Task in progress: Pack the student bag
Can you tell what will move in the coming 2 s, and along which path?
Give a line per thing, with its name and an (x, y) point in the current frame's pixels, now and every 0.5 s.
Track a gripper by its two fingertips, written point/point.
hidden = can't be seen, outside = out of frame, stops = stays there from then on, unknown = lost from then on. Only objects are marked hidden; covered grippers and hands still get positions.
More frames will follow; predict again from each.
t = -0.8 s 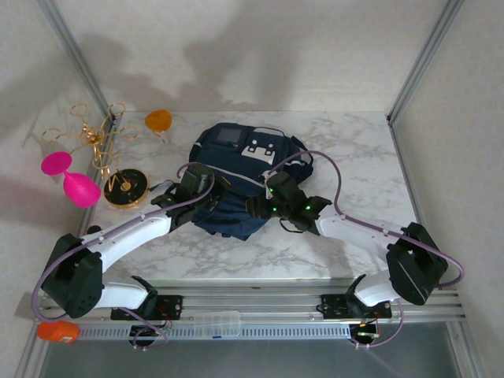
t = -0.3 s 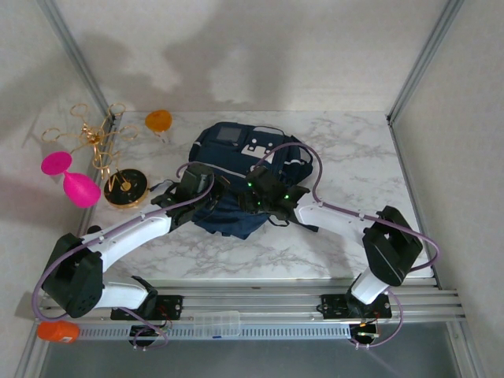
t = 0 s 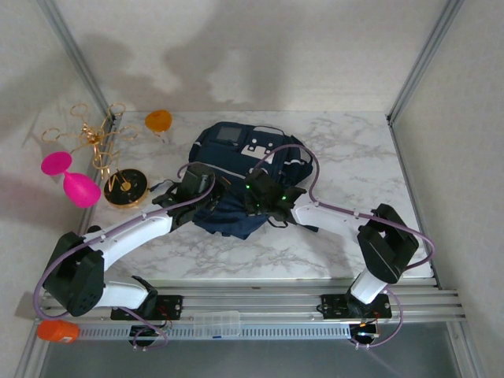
left gripper: (228, 186)/(224, 191) (229, 185)/(226, 190) (234, 182)/(231, 187) (242, 180)/(240, 185) (197, 171)/(185, 171)
right gripper: (246, 203)/(245, 198) (252, 201)/(251, 197) (269, 188)/(269, 184) (281, 177)/(281, 172) (336, 173)/(346, 176)

